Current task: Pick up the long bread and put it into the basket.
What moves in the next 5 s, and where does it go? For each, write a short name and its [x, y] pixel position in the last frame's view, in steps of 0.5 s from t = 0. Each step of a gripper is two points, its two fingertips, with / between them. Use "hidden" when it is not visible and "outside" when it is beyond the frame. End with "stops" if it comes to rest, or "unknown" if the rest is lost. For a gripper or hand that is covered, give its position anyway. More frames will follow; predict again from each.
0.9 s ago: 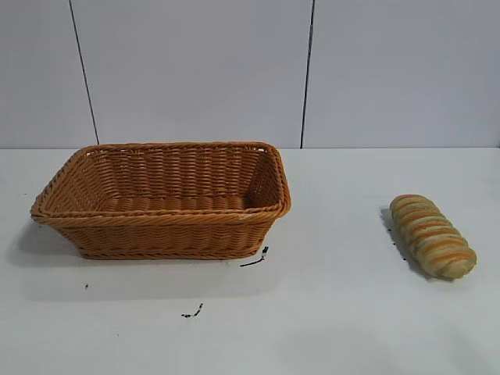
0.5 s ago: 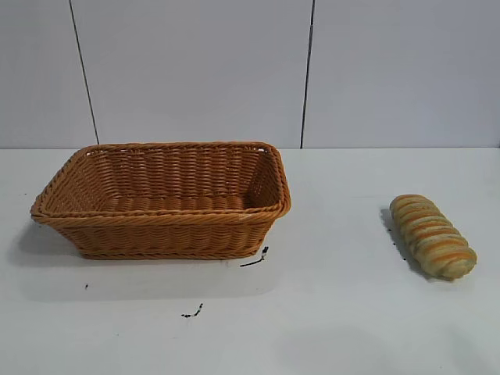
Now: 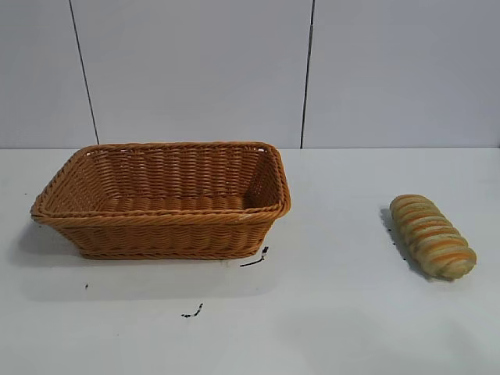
long striped bread: [432, 237] [432, 237] [432, 237] [432, 237] [432, 237] [433, 234] [439, 219] [445, 158] [424, 72] [305, 71] [187, 133]
black robot gripper: outside outside outside outside [401, 223]/[467, 218] [399, 240]/[458, 235] [415, 227]/[456, 222] [426, 167]/[457, 160] [405, 83]/[436, 75] [290, 85]/[316, 72] [183, 151]/[194, 137]

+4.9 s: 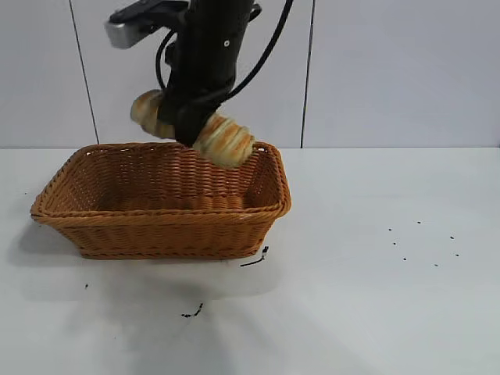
long striped bread: [192, 129] [161, 158] [172, 188] [173, 203] stops
black robot gripper: [186, 146]/[199, 131] [166, 176]/[169, 165] [183, 209]/[183, 194] [175, 216]/[178, 194] [165, 174]/[180, 158] [151, 105]/[202, 83] [237, 102]/[291, 87] [324, 98]/[379, 90] [400, 90]/[460, 88] [433, 76]/[498, 72] outside

